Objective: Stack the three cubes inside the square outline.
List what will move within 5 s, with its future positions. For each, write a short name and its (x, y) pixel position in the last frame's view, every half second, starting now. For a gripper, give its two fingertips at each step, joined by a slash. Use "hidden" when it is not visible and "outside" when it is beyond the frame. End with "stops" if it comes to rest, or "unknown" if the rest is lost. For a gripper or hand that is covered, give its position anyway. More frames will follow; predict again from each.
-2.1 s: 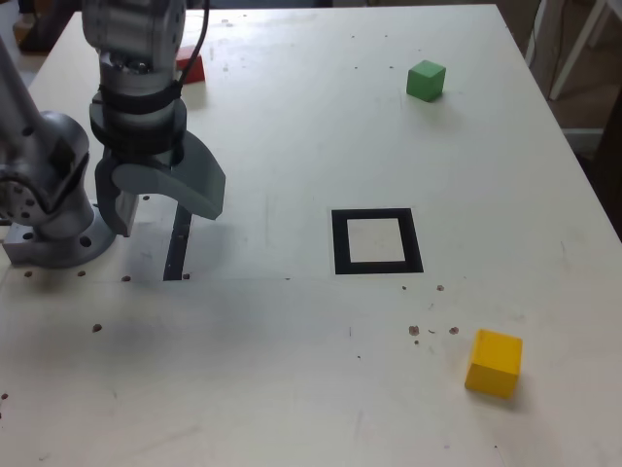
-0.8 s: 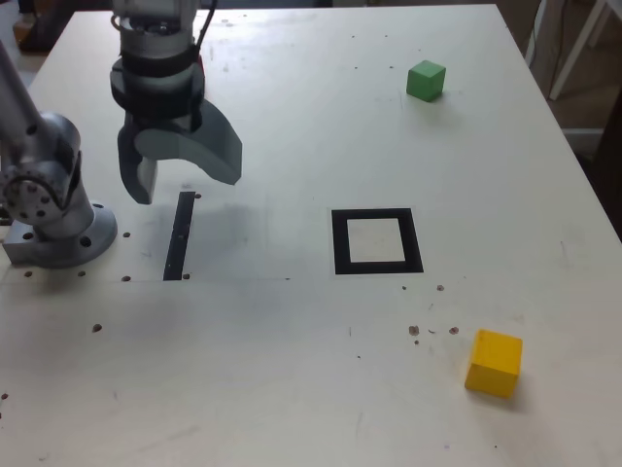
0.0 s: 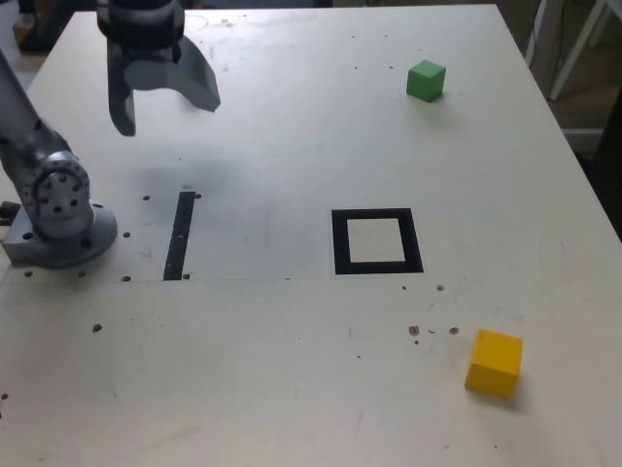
red cube: hidden (188, 65) (188, 65) (188, 65) (188, 65) (188, 65) (203, 69) (230, 75) (256, 81) (296, 106) (334, 134)
gripper: (213, 127)/(134, 124) (209, 85)/(136, 82) (205, 70)/(138, 68) (212, 70)/(151, 67) (212, 76)/(161, 73) (192, 81)/(174, 80) (194, 81)/(175, 80) (221, 78)/(202, 78) (268, 97)/(247, 97) (306, 126)/(282, 125) (347, 151)/(321, 148)

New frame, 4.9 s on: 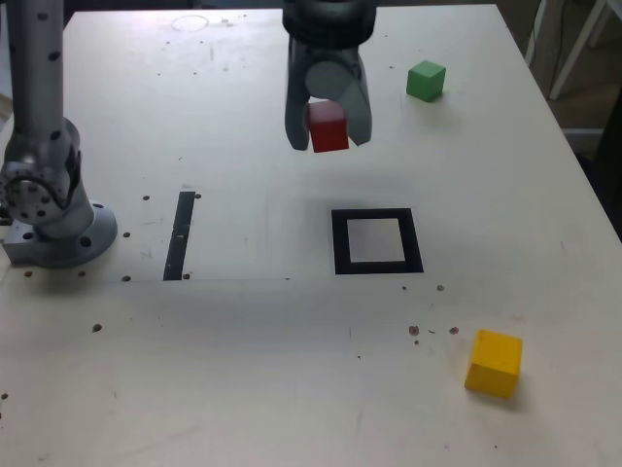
red cube: (328, 126) (360, 163) (372, 198) (375, 219) (375, 225) stops
gripper: (340, 145)/(314, 143) (369, 184)/(342, 179) (383, 222)/(357, 218) (385, 240)/(357, 234) (431, 249)/(350, 233) (428, 220)/(343, 209) (474, 213)/(378, 196) (553, 284)/(447, 259) (566, 349)/(458, 316) (543, 391)/(444, 354) (496, 387)/(445, 368)

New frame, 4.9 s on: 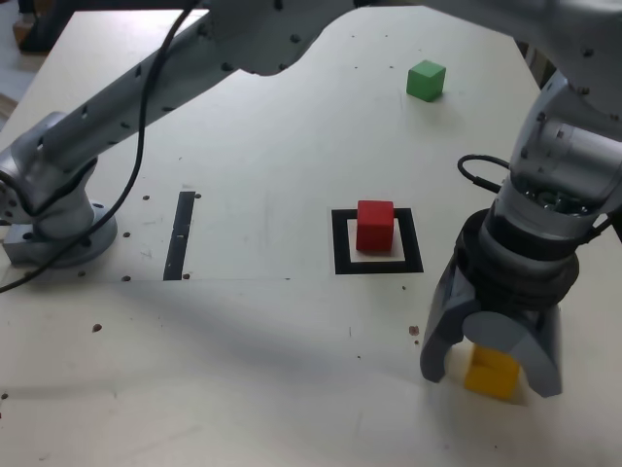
yellow cube: (494, 365) (482, 365) (459, 346) (421, 287) (387, 214) (383, 203) (379, 192) (377, 192) (377, 198) stops
gripper: (517, 395)/(446, 368) (480, 381)/(445, 368) (470, 377)/(438, 364) (444, 307)/(412, 296) (380, 209)/(349, 203) (375, 202)/(346, 200) (384, 204)/(356, 202) (390, 207)/(362, 204) (438, 211)/(358, 203) (437, 206)/(351, 197) (404, 160)/(323, 152)

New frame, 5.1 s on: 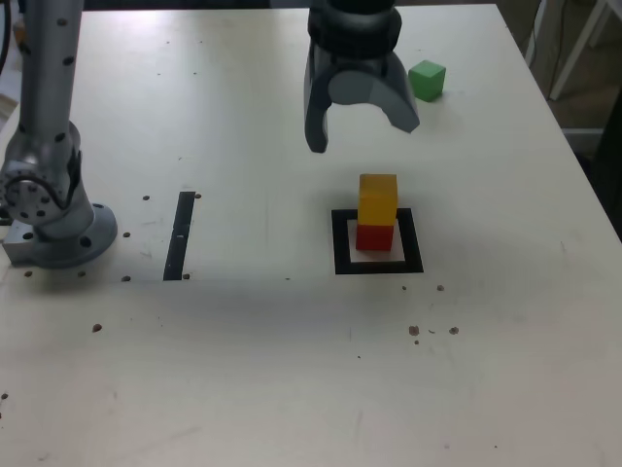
green cube: (426, 81) (426, 81) (426, 81) (426, 81) (426, 81) (426, 81) (423, 80) (413, 75) (403, 69) (380, 88) (373, 126)
gripper: (405, 150)/(323, 142) (429, 123)/(355, 112) (430, 106)/(362, 92) (444, 97)/(382, 78) (454, 102)/(400, 82) (434, 90)/(409, 80) (431, 97)/(412, 89) (426, 100)/(407, 92) (417, 87)/(395, 80) (389, 103)/(363, 97) (389, 145)/(359, 140)

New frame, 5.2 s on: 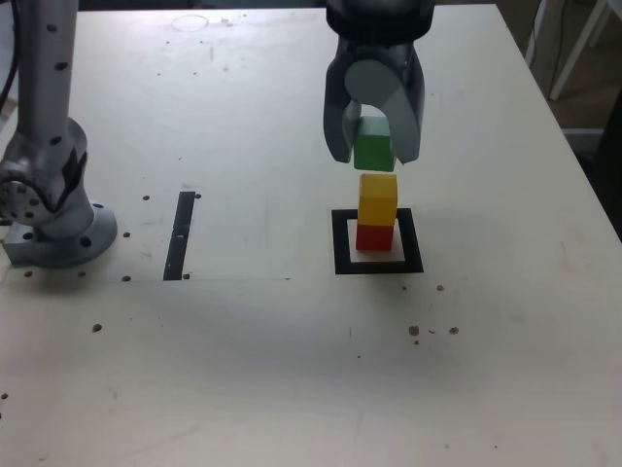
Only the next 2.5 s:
green cube: (375, 144) (383, 164) (383, 169) stops
gripper: (393, 161)/(362, 156) (403, 185)/(372, 179) (434, 191)/(360, 177) (446, 181)/(354, 166) (363, 159)/(271, 145) (270, 209)/(184, 193)

